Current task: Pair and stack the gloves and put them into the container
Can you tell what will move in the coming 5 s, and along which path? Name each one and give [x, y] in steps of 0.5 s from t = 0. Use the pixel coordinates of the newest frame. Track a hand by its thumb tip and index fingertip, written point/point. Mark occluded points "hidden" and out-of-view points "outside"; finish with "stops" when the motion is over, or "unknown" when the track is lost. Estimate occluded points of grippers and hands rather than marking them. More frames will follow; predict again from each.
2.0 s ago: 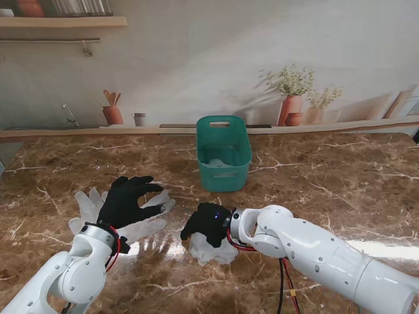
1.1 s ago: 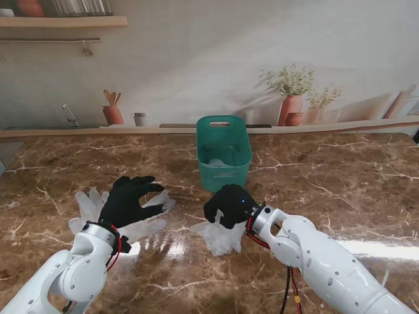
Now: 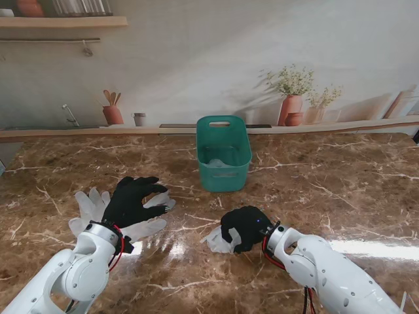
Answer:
folded translucent white gloves: [223, 240] [224, 225] [218, 186] [217, 150] [216, 144] [219, 152] [223, 163] stops
left black robot hand: [169, 208]/[168, 190] [170, 209]/[168, 190] [169, 209]/[168, 190] [167, 209]/[167, 189] [166, 209]/[165, 190] [165, 209]/[163, 191] [165, 209]/[164, 192] [166, 207]/[164, 192] [165, 207]/[164, 192] [140, 213]/[148, 201] [109, 228]/[123, 215]
right black robot hand: [236, 249]/[229, 241] [238, 230]/[231, 227] [234, 193]/[226, 190] [230, 156]/[224, 153] [227, 148]/[222, 146] [227, 156]/[215, 144] [228, 163]/[216, 145] [227, 155]/[223, 137] [237, 188]/[235, 167] [242, 209]/[241, 189] [238, 211]/[237, 192]

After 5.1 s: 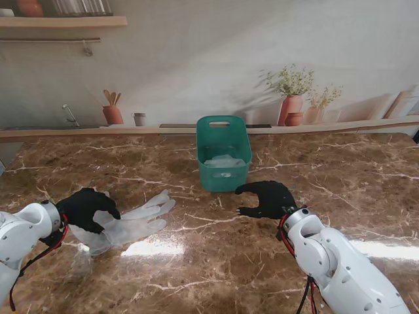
translucent white glove: [133, 221] [133, 221] [133, 222] [137, 220] [151, 213] [168, 215] [180, 221] [189, 224] [196, 226] [196, 241] [197, 256]
left black robot hand: [103, 231]/[119, 218] [102, 244]/[120, 228] [107, 234]/[117, 226] [119, 227]/[121, 223] [141, 213]/[141, 209] [165, 212]/[165, 207] [176, 214]/[177, 209] [177, 221]/[183, 205] [176, 224]/[182, 206] [179, 232]/[180, 217] [184, 237]/[182, 225]
right black robot hand: [237, 211]/[236, 192] [232, 211]/[232, 192] [232, 211]/[230, 193] [229, 213]/[228, 193] [211, 224]/[212, 196] [190, 229]/[193, 195] [193, 220]/[194, 203] [197, 214]/[199, 206] [200, 213]/[203, 204] [208, 230]/[211, 220] [209, 242]/[212, 232]

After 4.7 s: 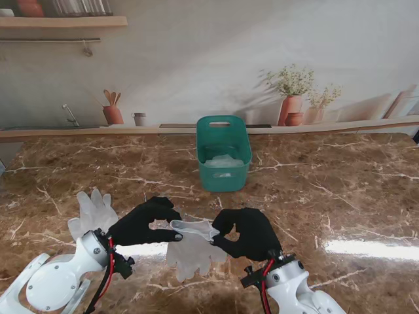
translucent white glove: [194, 249] [198, 260] [198, 248] [199, 244] stops
translucent white glove: [96, 224] [96, 224] [96, 224] [96, 224] [96, 224] [96, 224] [96, 224] [95, 223] [96, 228] [108, 235] [136, 230]
left black robot hand: [181, 237]/[181, 222] [185, 237]/[182, 226] [193, 218]/[188, 207] [192, 212]/[191, 200] [167, 217]/[174, 205] [116, 232]/[138, 221] [101, 244]/[124, 232] [105, 243]/[121, 233] [116, 237]/[122, 230] [132, 226]/[133, 219] [151, 210]/[150, 203]
right black robot hand: [211, 240]/[214, 229] [208, 243]/[211, 234] [211, 221]/[214, 212] [214, 213]/[219, 200] [219, 210]/[228, 189] [225, 208]/[236, 188] [227, 207]/[238, 186] [227, 207]/[237, 186] [225, 207]/[233, 189] [216, 213]/[221, 196] [201, 226]/[205, 201]

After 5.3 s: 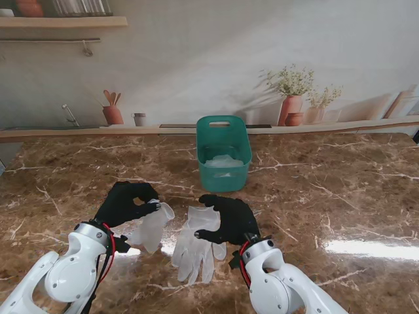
translucent white glove: [149, 227] [174, 230] [184, 233] [187, 232] [191, 230] [194, 241] [198, 264] [198, 262] [198, 251] [199, 247] [202, 245]
left black robot hand: [159, 205]/[158, 198] [175, 205]/[172, 198] [181, 208]/[179, 200] [181, 212]/[182, 197] [177, 219]/[181, 180] [179, 226]/[179, 210] [177, 248]/[174, 237] [177, 247]/[173, 236] [177, 224]/[173, 215] [180, 214]/[177, 205] [186, 212]/[184, 202]
right black robot hand: [195, 234]/[200, 200] [180, 234]/[190, 197] [181, 226]/[189, 206] [190, 216]/[193, 205] [194, 212]/[196, 202] [199, 226]/[201, 215] [207, 251]/[208, 240] [200, 241]/[202, 230] [200, 220]/[202, 211] [200, 213]/[204, 203] [208, 211]/[212, 201]

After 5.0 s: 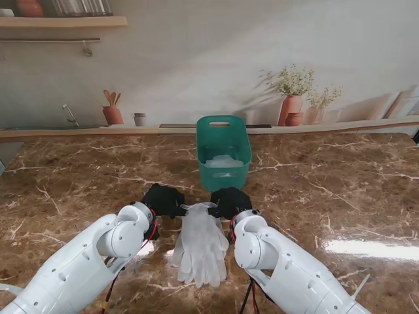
translucent white glove: [202, 245] [202, 246] [203, 246] [203, 246] [202, 247] [201, 250] [202, 237] [201, 239] [200, 253] stops
left black robot hand: [186, 212]/[184, 202] [184, 211]/[186, 198] [173, 212]/[174, 192] [168, 213]/[166, 188] [166, 215]/[162, 190] [165, 215]/[161, 191] [164, 214]/[160, 190] [164, 213]/[159, 190] [166, 215]/[162, 191] [164, 214]/[160, 190] [159, 213]/[155, 189]
right black robot hand: [208, 211]/[212, 201] [211, 214]/[217, 198] [208, 213]/[211, 192] [200, 220]/[200, 196] [201, 226]/[200, 201] [200, 227]/[196, 216] [200, 211]/[195, 201] [205, 219]/[198, 210] [202, 256]/[198, 248] [197, 255]/[193, 240] [194, 240]/[171, 233]

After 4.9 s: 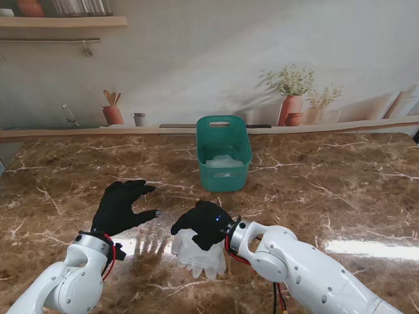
translucent white glove: [198, 251] [198, 251] [199, 253] [202, 245] [207, 247] [206, 248] [204, 242] [208, 220] [212, 172] [216, 150] [219, 154]
translucent white glove: [200, 253] [200, 253] [201, 255] [204, 246] [207, 247] [206, 248] [204, 242] [208, 220] [212, 172] [216, 150] [219, 154]
right black robot hand: [194, 239]/[173, 233] [196, 243]/[165, 234] [199, 243]/[182, 238] [203, 233]/[191, 228] [217, 240]/[207, 235] [220, 249]/[211, 242] [217, 243]/[209, 236] [220, 223]/[212, 218] [225, 175]/[217, 170] [229, 151]/[216, 139] [229, 151]/[215, 138]

